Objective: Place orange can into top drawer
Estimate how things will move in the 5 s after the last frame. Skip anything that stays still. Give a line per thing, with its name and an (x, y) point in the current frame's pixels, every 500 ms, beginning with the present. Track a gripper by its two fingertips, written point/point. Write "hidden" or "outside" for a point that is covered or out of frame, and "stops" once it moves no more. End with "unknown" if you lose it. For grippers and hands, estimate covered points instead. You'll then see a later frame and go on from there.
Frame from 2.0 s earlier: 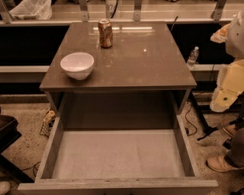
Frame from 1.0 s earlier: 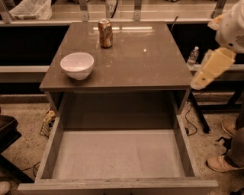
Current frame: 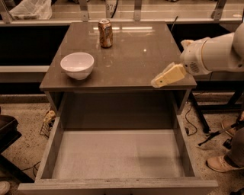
robot gripper: (153, 84)/(183, 42) (145, 75)/(179, 36) (143, 72)/(180, 33) (132, 60)/(168, 28) (116, 40)/(151, 15) (107, 31)/(141, 9) (103, 29)/(136, 7) (97, 30)/(130, 10) (94, 32)/(126, 14) (92, 33)/(120, 17) (94, 30)/(110, 21)

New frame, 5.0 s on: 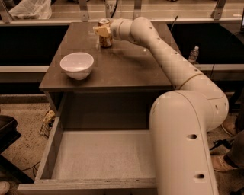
orange can: (105, 34) (105, 33) (104, 33) (108, 29) (119, 17) (131, 11) (145, 14) (152, 35) (155, 61) (156, 77) (156, 77)
robot gripper: (94, 30)/(110, 21) (94, 29)/(110, 21) (94, 29)/(109, 21) (98, 25)/(113, 18) (109, 12)/(125, 7) (120, 4)/(138, 0) (132, 6)/(152, 0) (139, 31)/(162, 21) (143, 58)/(167, 47) (145, 79)/(168, 69) (145, 79)/(168, 69)

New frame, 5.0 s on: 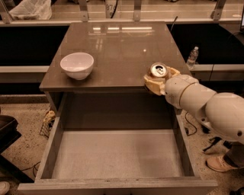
orange can: (156, 77) (156, 77) (156, 77) (152, 69) (151, 69) (151, 69) (151, 69) (155, 67) (166, 59) (174, 74) (166, 107)
robot gripper: (145, 79)/(168, 69) (145, 79)/(168, 69) (145, 79)/(168, 69) (142, 69)/(164, 59) (140, 70)/(163, 60) (140, 70)/(163, 60) (140, 70)/(163, 60) (144, 67)/(167, 57) (154, 60)/(178, 47) (162, 75)/(187, 61) (156, 108)/(180, 96)

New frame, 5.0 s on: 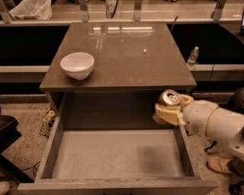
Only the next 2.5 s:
orange can: (166, 107) (149, 117) (135, 120) (126, 123) (124, 125) (123, 126)
robot gripper: (156, 108)/(180, 96) (140, 120)/(159, 107) (126, 124)/(143, 110) (118, 126)/(133, 112) (116, 128)/(131, 114) (115, 129)/(130, 115)

